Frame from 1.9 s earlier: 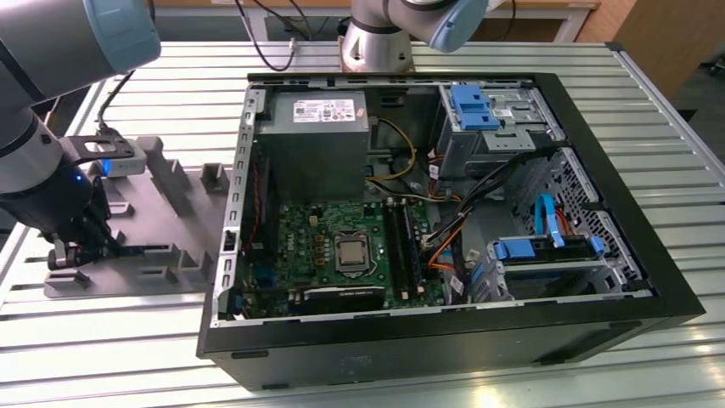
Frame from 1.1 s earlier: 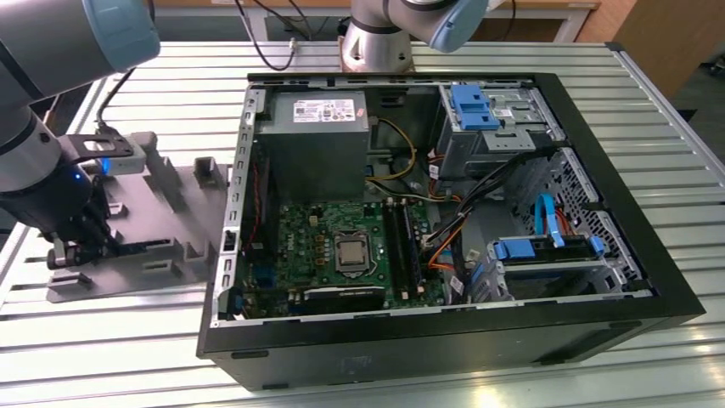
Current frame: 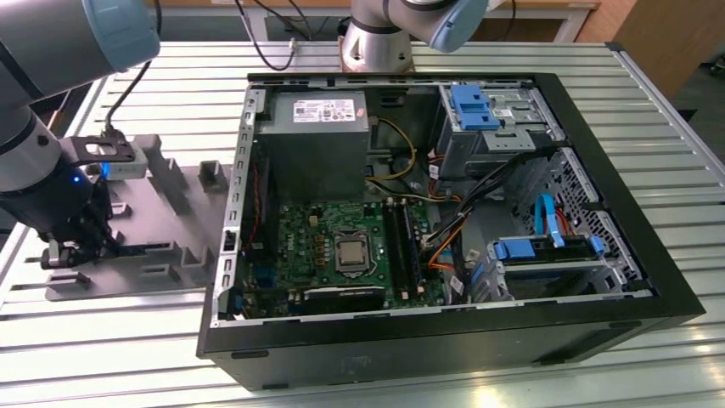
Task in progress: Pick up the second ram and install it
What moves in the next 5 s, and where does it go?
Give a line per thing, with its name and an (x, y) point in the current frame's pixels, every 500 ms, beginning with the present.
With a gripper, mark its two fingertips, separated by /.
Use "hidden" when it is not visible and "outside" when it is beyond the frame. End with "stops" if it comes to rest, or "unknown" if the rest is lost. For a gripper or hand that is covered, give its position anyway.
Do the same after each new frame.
green RAM stick: (118, 250) (117, 250) (116, 250) (115, 250) (114, 249) (112, 247) (109, 244) (107, 242) (105, 240) stops
gripper: (114, 255)/(113, 258) (114, 255)/(113, 258) (114, 255)/(113, 258) (114, 254)/(113, 257) (112, 252)/(111, 255) (108, 249)/(107, 252) (105, 246)/(104, 249) (102, 243)/(101, 246) stops

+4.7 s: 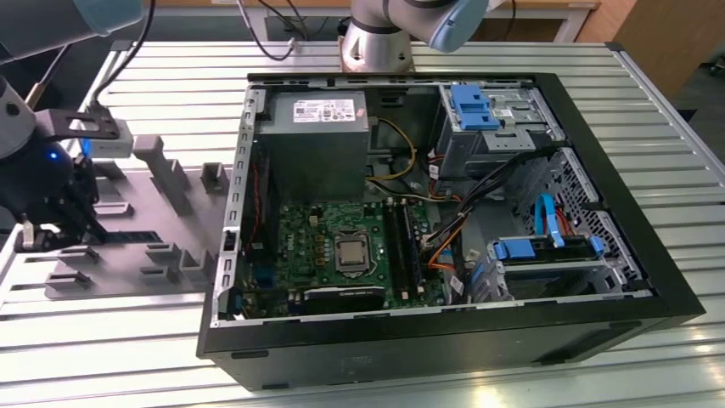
green RAM stick: (103, 238) (101, 236) (100, 234) (97, 231) (96, 229) (96, 229) (95, 228) (93, 227) stops
gripper: (100, 242)/(99, 245) (98, 240)/(97, 243) (96, 237)/(95, 240) (94, 235)/(92, 238) (92, 233)/(91, 236) (92, 233)/(90, 236) (91, 233)/(90, 236) (89, 231)/(88, 234) stops

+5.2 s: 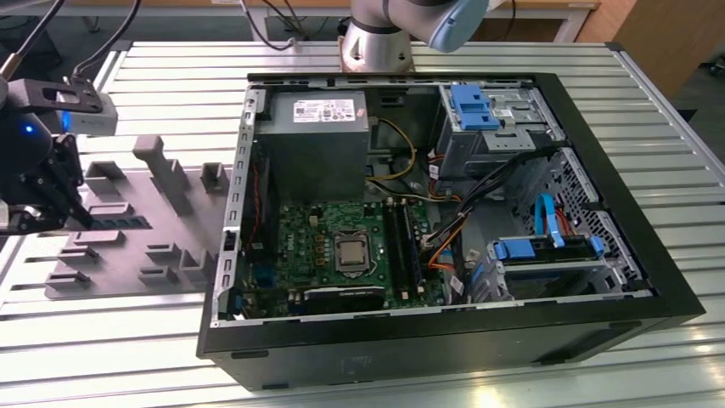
green RAM stick: (91, 223) (87, 220) (84, 216) (82, 213) (81, 213) (80, 211) (78, 209) (76, 208) (75, 206) stops
gripper: (86, 228)/(84, 231) (82, 224)/(80, 227) (77, 219)/(75, 222) (76, 219)/(75, 222) (75, 218)/(74, 221) (74, 216)/(72, 219) (71, 214)/(70, 217) (69, 212)/(68, 215) (67, 210)/(66, 213) stops

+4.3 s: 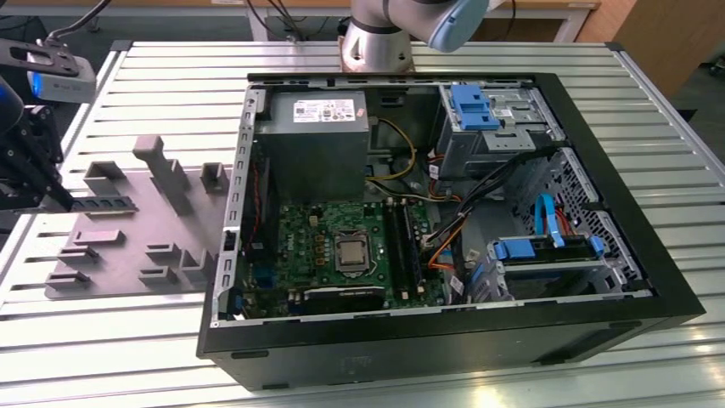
green RAM stick: (74, 205) (72, 204) (71, 202) (70, 201) (68, 200) (67, 199) (66, 197) (65, 196) (64, 195) stops
gripper: (66, 209)/(65, 212) (65, 208)/(63, 211) (63, 207)/(62, 210) (62, 205)/(61, 208) (61, 204)/(59, 207) (60, 203)/(58, 206) (59, 202)/(57, 205) (57, 201)/(56, 204) (56, 200)/(55, 203) stops

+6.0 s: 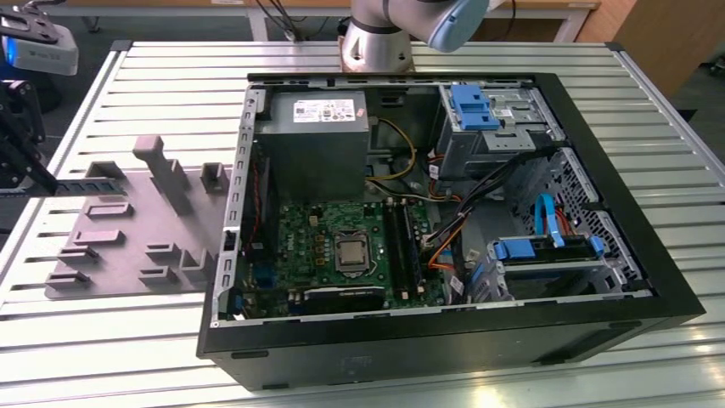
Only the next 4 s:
green RAM stick: (58, 188) (56, 187) (55, 185) (54, 184) (53, 184) (53, 184) (51, 181) (46, 176) (41, 170)
gripper: (50, 193)/(48, 197) (48, 192)/(47, 195) (47, 190)/(45, 193) (45, 189)/(43, 192) (45, 188)/(43, 192) (45, 188)/(43, 192) (44, 187)/(42, 190) (38, 182)/(36, 185) (32, 175)/(30, 179)

